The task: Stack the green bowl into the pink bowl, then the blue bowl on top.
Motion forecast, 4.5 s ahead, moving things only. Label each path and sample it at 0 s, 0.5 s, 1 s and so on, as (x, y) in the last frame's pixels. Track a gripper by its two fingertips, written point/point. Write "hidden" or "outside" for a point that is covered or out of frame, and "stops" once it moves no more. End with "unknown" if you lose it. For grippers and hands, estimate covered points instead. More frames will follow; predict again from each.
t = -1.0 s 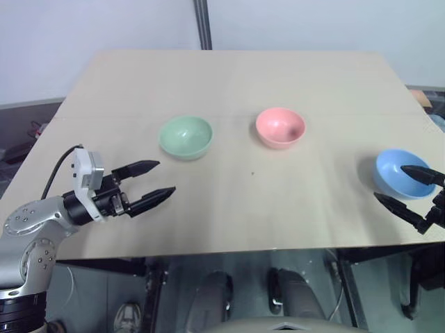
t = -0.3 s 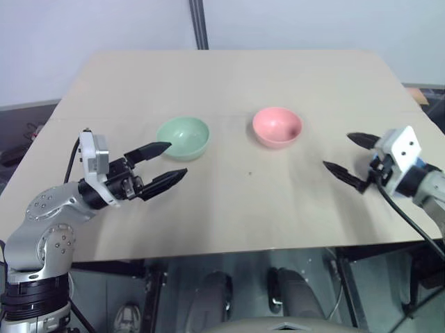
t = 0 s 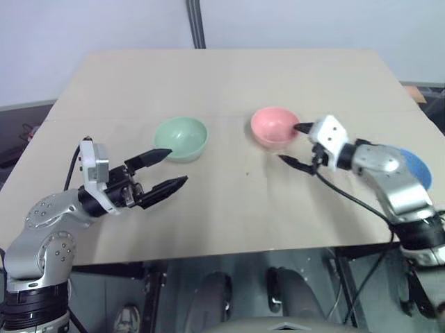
pink bowl: (277, 128) (286, 123) (246, 162) stops
green bowl: (184, 138) (184, 138) (184, 138) (184, 138) (182, 126) (202, 135) (228, 152) (243, 162) stops
blue bowl: (403, 173) (403, 173) (403, 173) (403, 173) (403, 173) (403, 173) (403, 173) (403, 173) (407, 164) (270, 137)
left gripper: (172, 151)/(188, 177) (169, 164)/(187, 191) (156, 153)/(183, 173) (165, 129)/(186, 158) (172, 138)/(176, 148) (191, 139)/(193, 153) (214, 136)/(217, 161) (228, 143)/(228, 179) (227, 149)/(227, 188) (182, 147)/(194, 175)
right gripper: (293, 126)/(278, 155) (277, 142)/(273, 147) (245, 181)/(243, 189) (260, 146)/(254, 177) (279, 137)/(265, 164) (310, 142)/(291, 165) (347, 155)/(325, 172) (379, 173)/(360, 176) (379, 165)/(371, 166) (258, 157)/(250, 165)

